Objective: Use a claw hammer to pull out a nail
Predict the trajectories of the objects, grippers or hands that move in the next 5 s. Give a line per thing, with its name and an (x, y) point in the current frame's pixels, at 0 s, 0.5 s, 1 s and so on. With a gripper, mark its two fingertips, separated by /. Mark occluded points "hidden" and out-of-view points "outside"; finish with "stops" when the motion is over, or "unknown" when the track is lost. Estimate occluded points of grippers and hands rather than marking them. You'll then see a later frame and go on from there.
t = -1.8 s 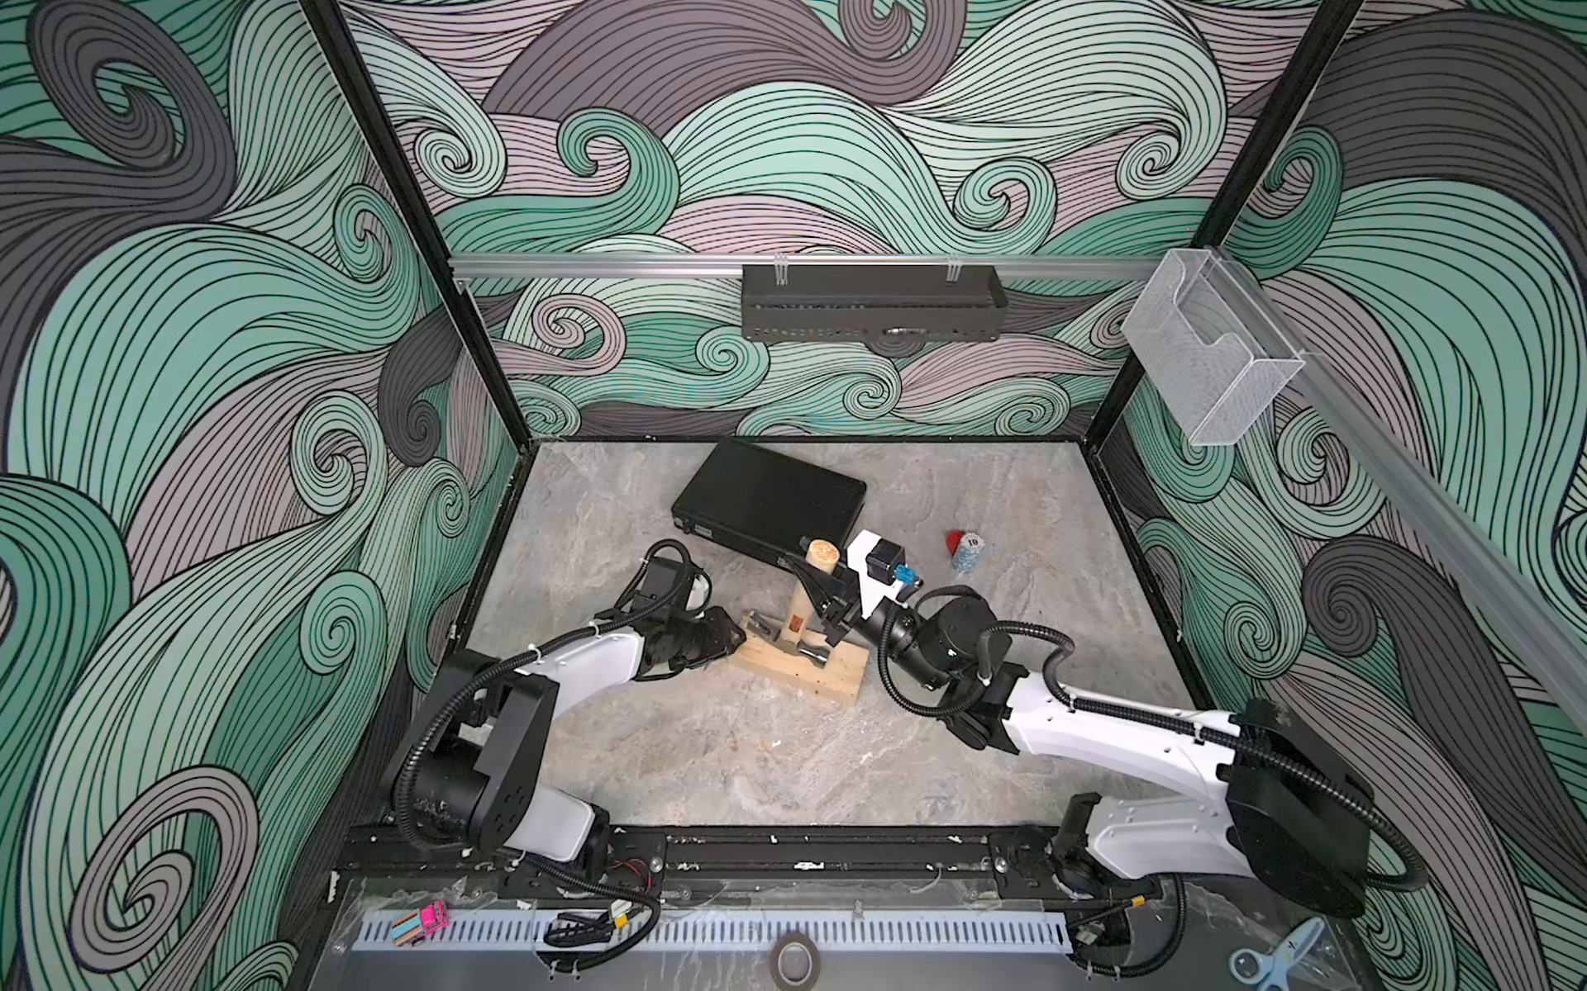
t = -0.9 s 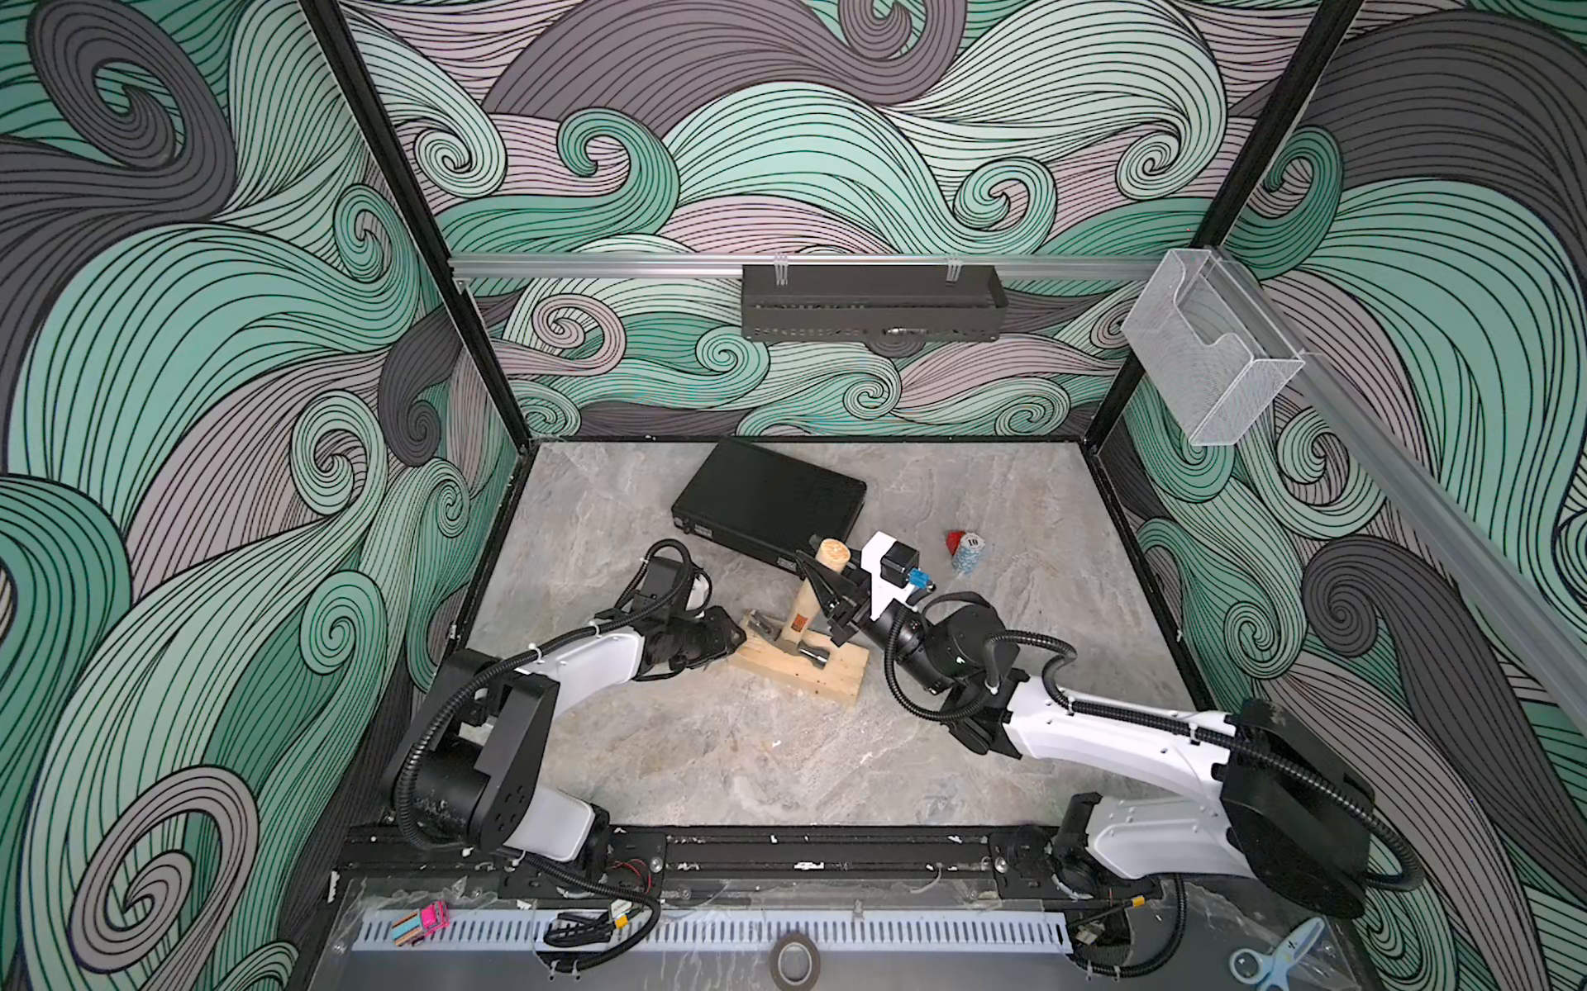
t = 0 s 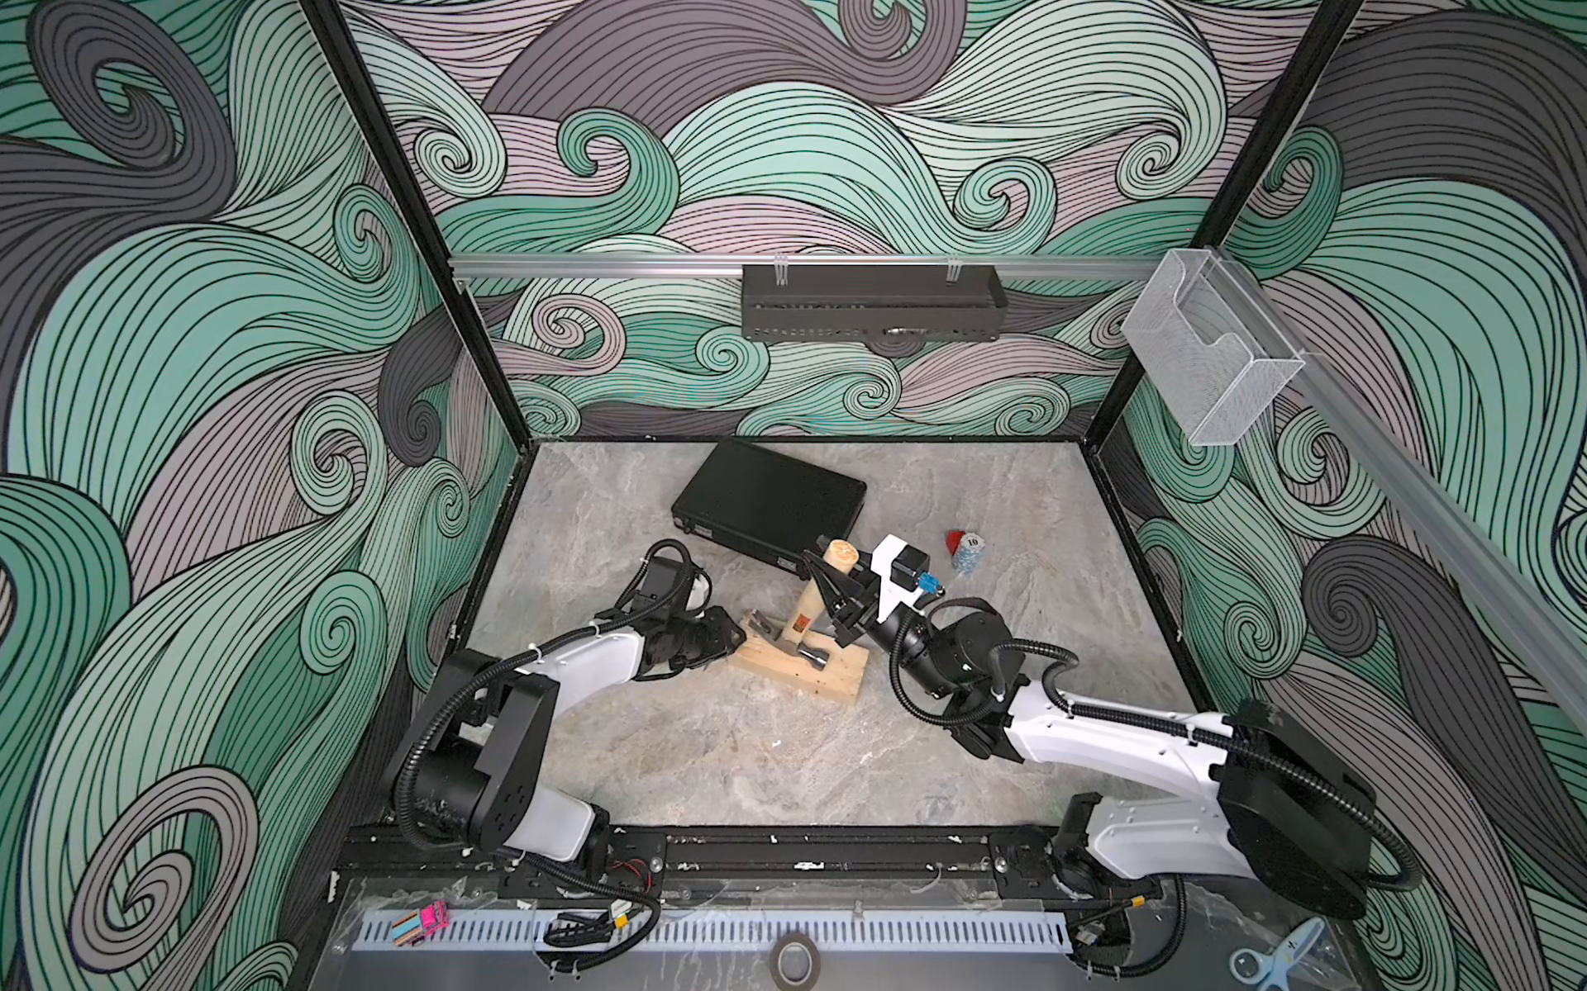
claw hammer with wooden handle: (806, 609) (808, 612) (808, 616) (808, 621) (822, 636) (850, 629) (880, 634) (865, 629) (852, 624) stops
robot's left gripper: (723, 649)/(740, 642) (723, 649)/(740, 642) (723, 649)/(740, 642) (723, 648)/(740, 641) (711, 654)/(729, 648) (736, 637)/(754, 638) (775, 657)/(785, 667) (787, 668)/(801, 693) (786, 669)/(798, 688) (792, 676)/(797, 684) (795, 684)/(796, 685)
robot's right gripper: (804, 555)/(816, 543) (808, 556)/(820, 545) (812, 558)/(823, 547) (816, 560)/(827, 549) (804, 591)/(814, 579) (844, 559)/(854, 544) (861, 553)/(872, 539) (854, 534)/(864, 521) (839, 529)/(850, 517) (844, 521)/(854, 509) (849, 520)/(860, 509)

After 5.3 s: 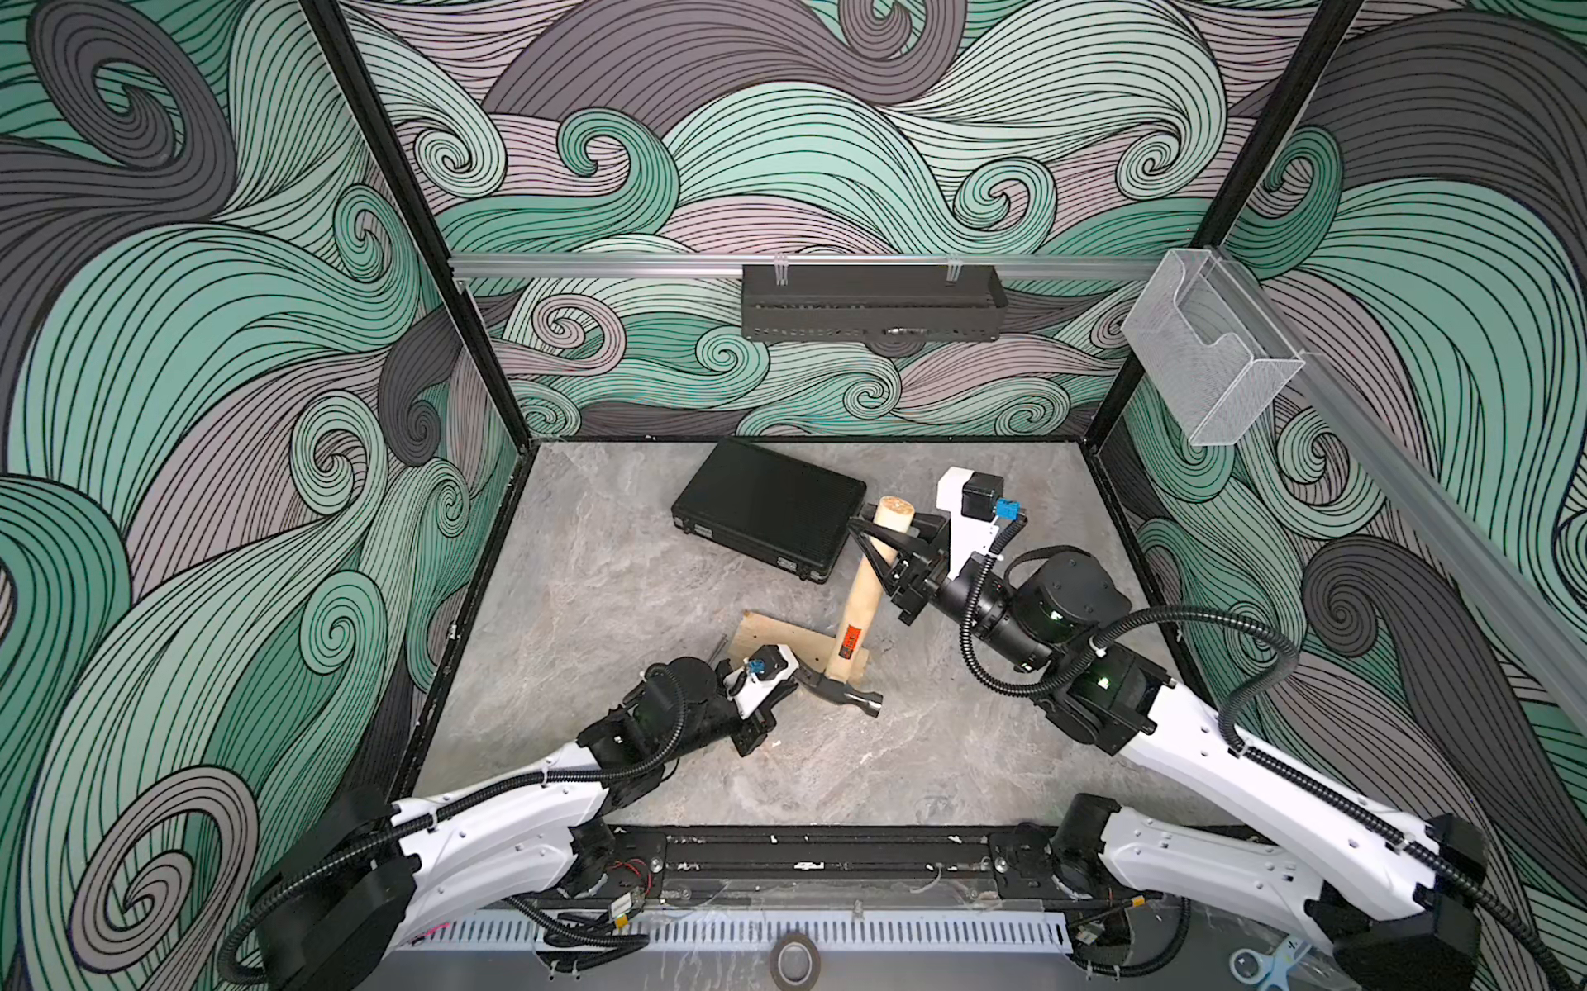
claw hammer with wooden handle: (856, 619) (856, 627) (856, 635) (856, 636) (858, 634) (858, 634) (858, 634) (860, 636) (865, 634) (900, 596) (931, 576)
robot's left gripper: (795, 684)/(796, 685) (790, 680)/(790, 681) (770, 637)/(771, 637) (703, 615)/(703, 615) (695, 646)/(695, 645) (696, 659)/(697, 659) (696, 663)/(697, 662) (687, 657)/(696, 654) (689, 654)/(698, 652) (697, 647)/(706, 645) (700, 645)/(709, 643)
robot's right gripper: (851, 520)/(862, 510) (841, 531)/(851, 521) (840, 538)/(850, 528) (842, 541)/(853, 532) (845, 540)/(856, 531) (847, 542)/(858, 532) (849, 539)/(860, 530) (849, 542)/(861, 534) (868, 536)/(880, 531) (949, 504)/(960, 507) (1014, 500)/(1022, 508)

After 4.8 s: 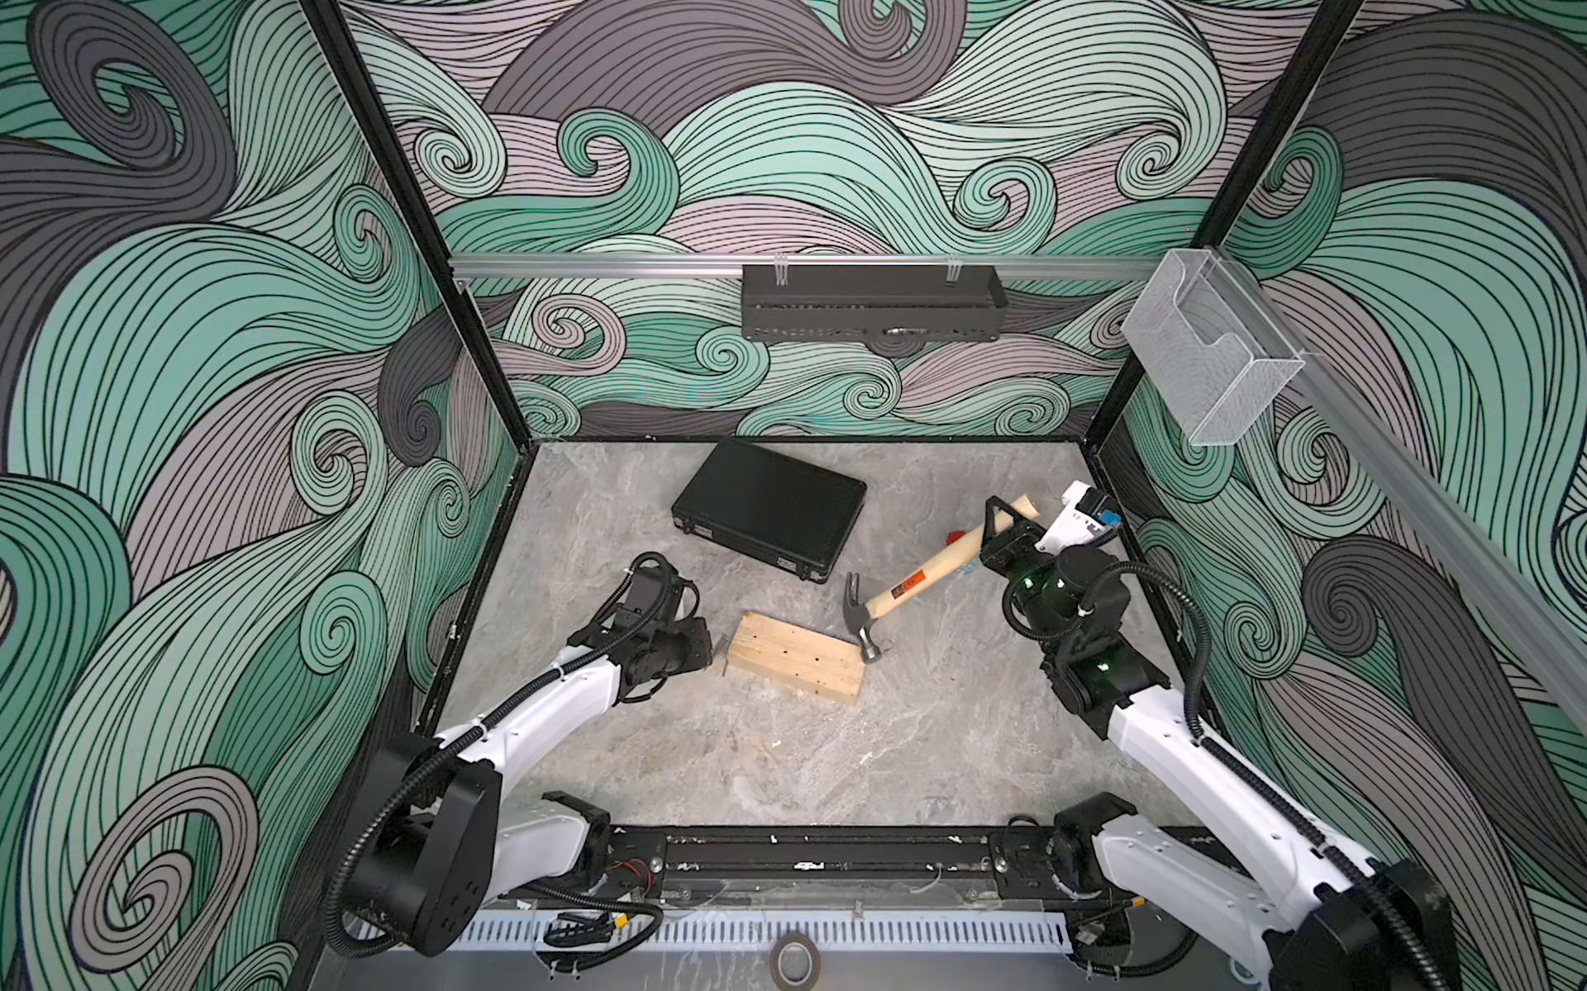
claw hammer with wooden handle: (925, 575) (937, 577) (940, 580) (937, 583) (933, 586) (932, 592) (932, 597) (932, 604) (929, 622) stops
robot's left gripper: (699, 647)/(709, 645) (700, 645)/(710, 643) (738, 628)/(755, 630) (846, 564)/(870, 605) (923, 559)/(928, 605) (939, 581)/(942, 611) (947, 589)/(948, 603) (952, 600)/(952, 614) (946, 630)/(946, 644) (947, 628)/(946, 653) (952, 596)/(958, 631)
robot's right gripper: (991, 498)/(1000, 505) (1020, 523)/(1026, 532) (1026, 533)/(1031, 543) (1020, 542)/(1024, 551) (1010, 548)/(1014, 558) (1007, 550)/(1011, 560) (1009, 557)/(1013, 568) (1021, 549)/(1036, 600) (1049, 543)/(1078, 590) (1036, 560)/(1078, 603) (1047, 542)/(1106, 570)

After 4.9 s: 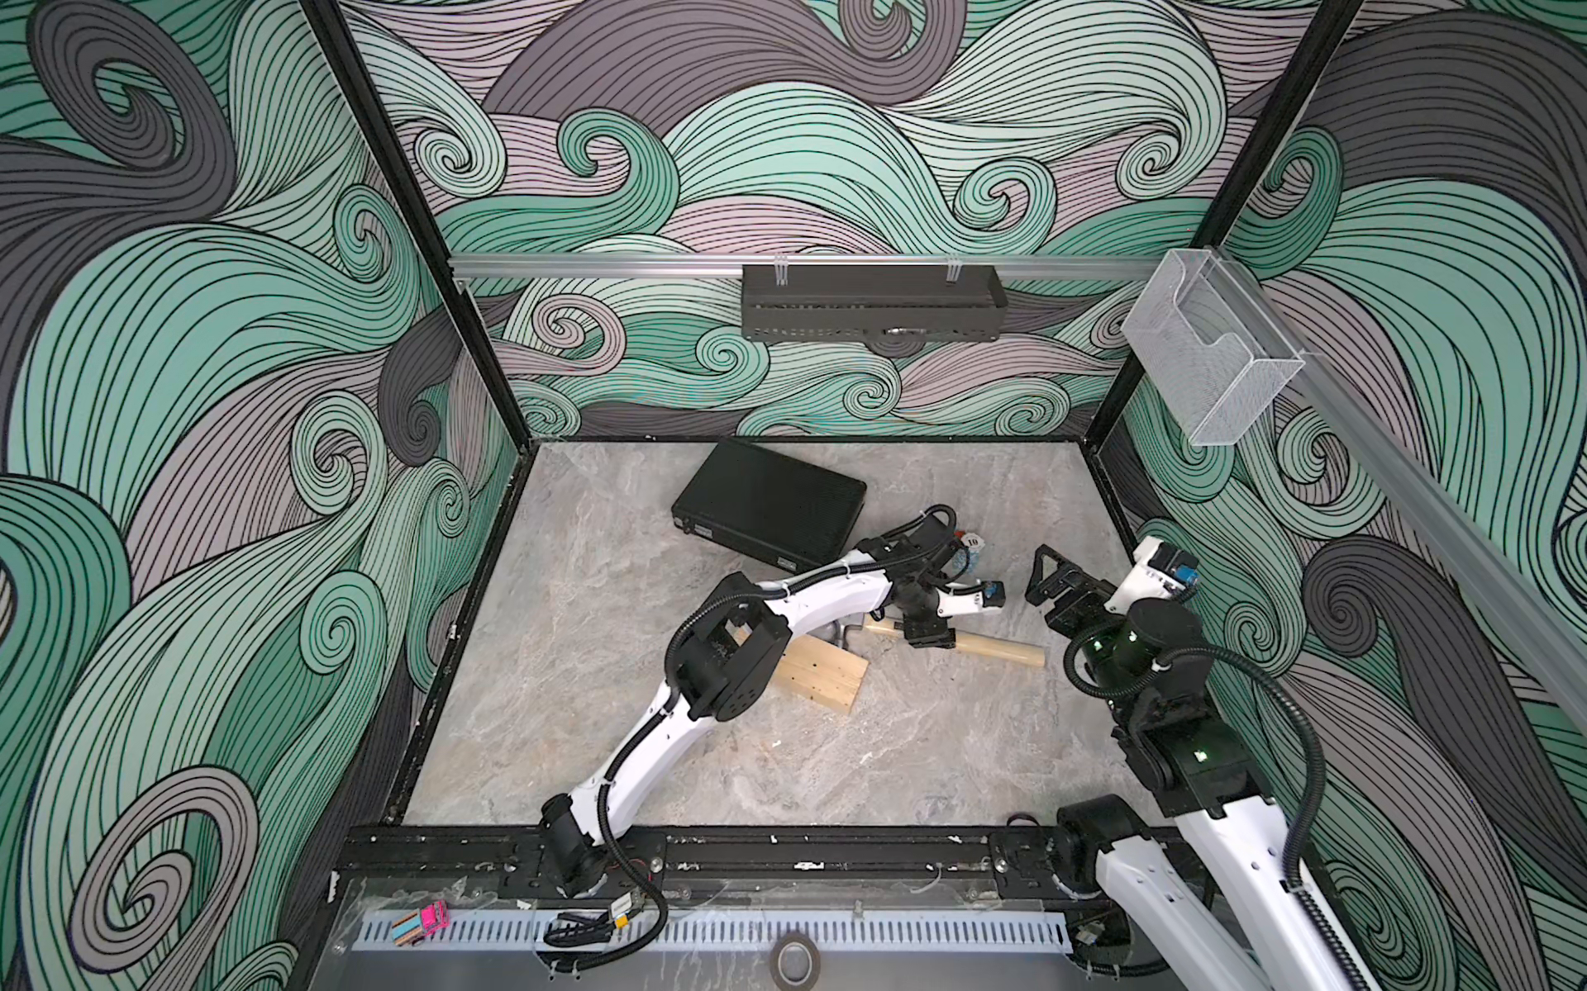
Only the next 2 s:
robot's left gripper: (950, 609)/(954, 644) (886, 525)/(910, 557) (628, 562)/(688, 570) (557, 627)/(615, 615) (597, 571)/(648, 569)
robot's right gripper: (1042, 549)/(1096, 581) (1042, 533)/(1116, 546) (992, 582)/(1057, 586) (987, 575)/(1047, 577) (978, 572)/(1036, 571)

